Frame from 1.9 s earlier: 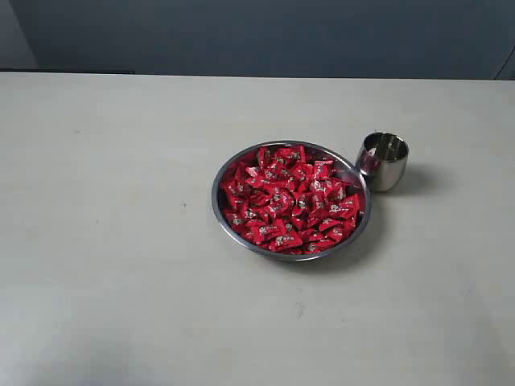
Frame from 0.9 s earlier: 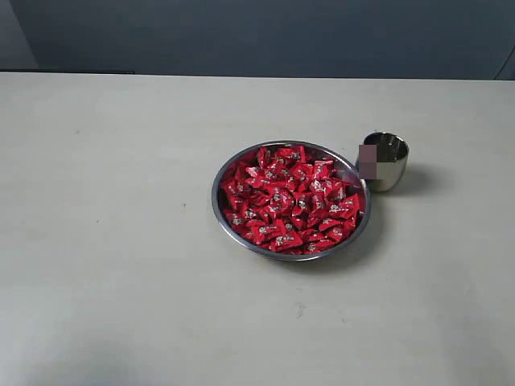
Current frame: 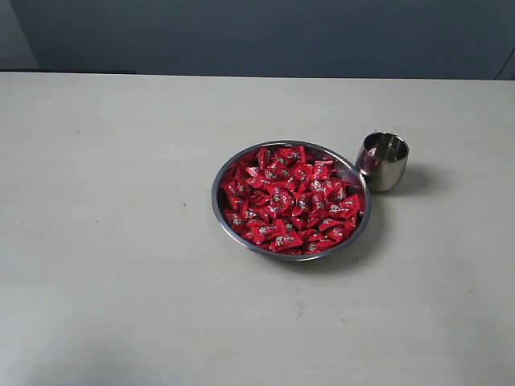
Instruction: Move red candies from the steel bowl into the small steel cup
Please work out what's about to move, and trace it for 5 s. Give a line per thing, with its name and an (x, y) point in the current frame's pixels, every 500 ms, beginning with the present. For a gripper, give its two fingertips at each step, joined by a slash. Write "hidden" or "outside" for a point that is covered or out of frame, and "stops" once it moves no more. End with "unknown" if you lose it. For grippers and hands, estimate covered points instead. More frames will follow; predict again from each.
robot's right gripper: outside outside (401, 123)/(401, 123) (353, 172)/(353, 172) (306, 192)/(321, 189) (285, 199)/(301, 195) (285, 203)/(302, 199) (287, 193)/(305, 189) (285, 216)/(314, 209) (280, 217)/(309, 212) (285, 222)/(313, 215)

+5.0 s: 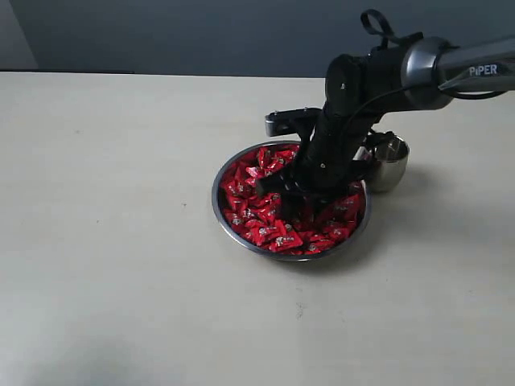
red wrapped candy: (320, 216) (316, 215) (316, 214) (316, 215) (316, 215) (326, 183) (343, 130) (379, 110) (391, 120) (386, 129) hidden
red wrapped candy: (278, 202) (282, 205) (284, 206) (286, 206) stops
robot's right gripper: (285, 222)/(313, 215) (291, 220)/(319, 212) (294, 220)/(321, 211) (300, 217)/(315, 212) (302, 222)/(314, 218) (303, 203)/(315, 199) (330, 132)/(344, 126) (402, 82)/(418, 78) (383, 120)/(396, 119) (377, 126)/(390, 126) (375, 131)/(392, 130)

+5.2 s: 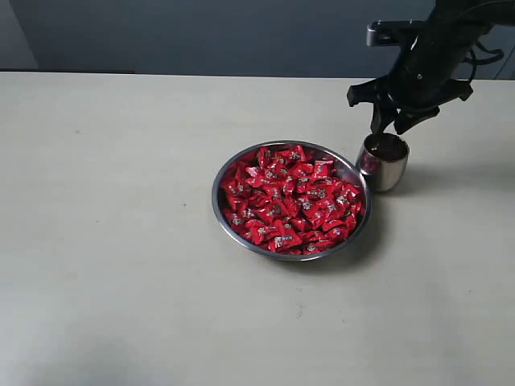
red wrapped candy: (290, 206) (290, 206) (290, 206) (290, 208) (291, 210) (292, 211) (296, 207) (306, 163) (398, 107) (379, 131) (380, 145)
robot's right gripper: (371, 133)/(396, 131) (279, 135)/(302, 130) (274, 192)/(294, 182) (274, 207)/(294, 197) (278, 208)/(298, 198) (279, 211)/(297, 202) (289, 205)/(290, 204) (301, 157)/(302, 157) (394, 90)/(395, 90) (377, 122)/(377, 122) (367, 127)/(389, 123)

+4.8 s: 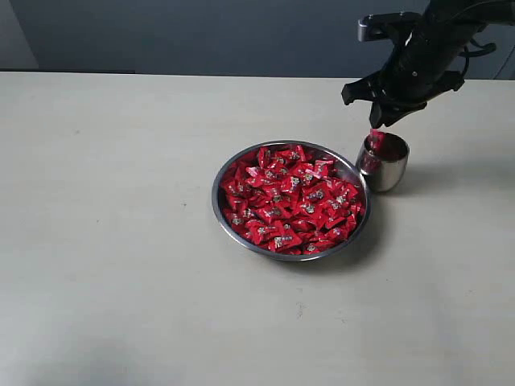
red wrapped candy: (375, 139) (388, 154) stops
red wrapped candy: (291, 184) (291, 184) (291, 184) (291, 184) (290, 184) (290, 185) (289, 184) (288, 182) (309, 155) (358, 101) (370, 120)
robot's right gripper: (371, 124)/(384, 122) (352, 109)/(375, 108) (292, 126)/(314, 123) (286, 164)/(306, 158) (281, 176)/(301, 171) (273, 184)/(293, 178) (281, 192)/(296, 186) (289, 191)/(289, 191) (297, 147)/(297, 147) (376, 81)/(376, 81) (389, 93)/(389, 93)

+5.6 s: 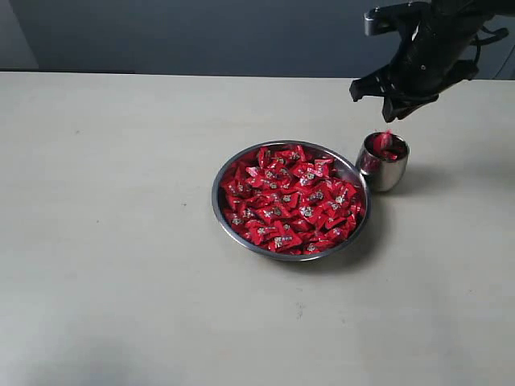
red wrapped candy: (385, 142) (381, 154) stops
red wrapped candy: (315, 196) (315, 196) (315, 196) (315, 196) (314, 197) (314, 197) (313, 198) (311, 199) (314, 191) (333, 142) (387, 115)
robot's right gripper: (386, 118)/(397, 115) (344, 96)/(367, 96) (303, 151)/(323, 144) (311, 181)/(329, 174) (310, 189)/(328, 181) (306, 189)/(324, 182) (305, 191)/(323, 184) (307, 194)/(312, 192) (310, 192)/(310, 192) (331, 136)/(331, 136) (398, 106)/(398, 106)

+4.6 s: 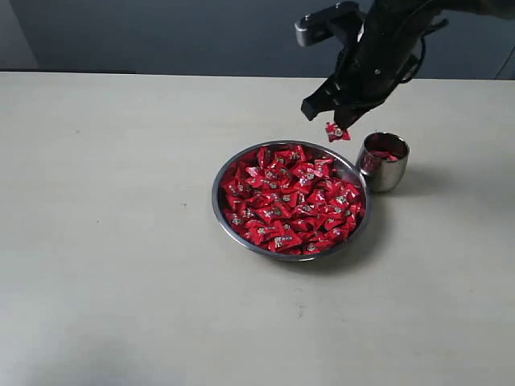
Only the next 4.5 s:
red wrapped candy: (337, 132) (400, 111) (386, 135) (383, 152) stops
robot's right gripper: (343, 124)/(343, 124) (402, 105)/(402, 105) (390, 128)/(390, 128) (379, 130)/(401, 126) (357, 110)/(381, 107) (312, 161)/(330, 150) (311, 188)/(327, 177) (316, 209)/(332, 196) (315, 213)/(331, 201) (317, 217)/(330, 207)

